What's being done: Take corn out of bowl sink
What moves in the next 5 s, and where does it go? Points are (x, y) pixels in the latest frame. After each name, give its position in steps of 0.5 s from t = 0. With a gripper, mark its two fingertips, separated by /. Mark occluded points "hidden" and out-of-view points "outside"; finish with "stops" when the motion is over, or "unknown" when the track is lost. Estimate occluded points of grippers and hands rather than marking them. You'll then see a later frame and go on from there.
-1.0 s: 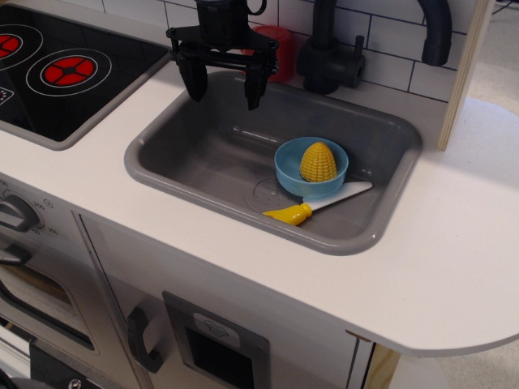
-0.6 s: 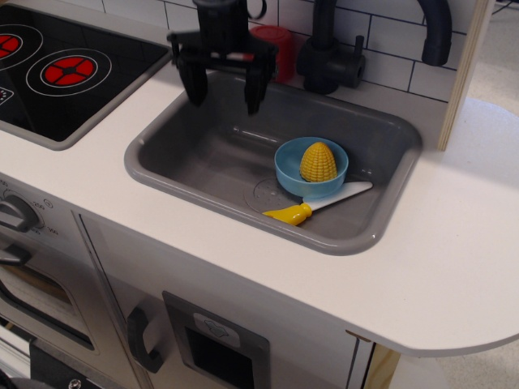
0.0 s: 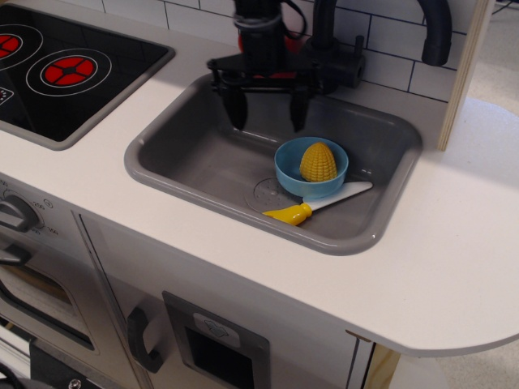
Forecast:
yellow toy corn: (318, 163) (318, 163) (318, 163) (318, 163) (319, 162) (314, 157) (286, 133) (257, 116) (222, 122) (217, 148) (223, 153)
black robot gripper: (240, 129)/(297, 131) (270, 143)/(329, 145) (277, 156)/(334, 158) (285, 168)/(339, 170) (292, 172)/(340, 173) (293, 168)/(334, 169) (266, 147)/(307, 145) (237, 132)/(279, 128) (204, 137)/(242, 135) (195, 154)/(244, 155) (193, 158)/(250, 159)

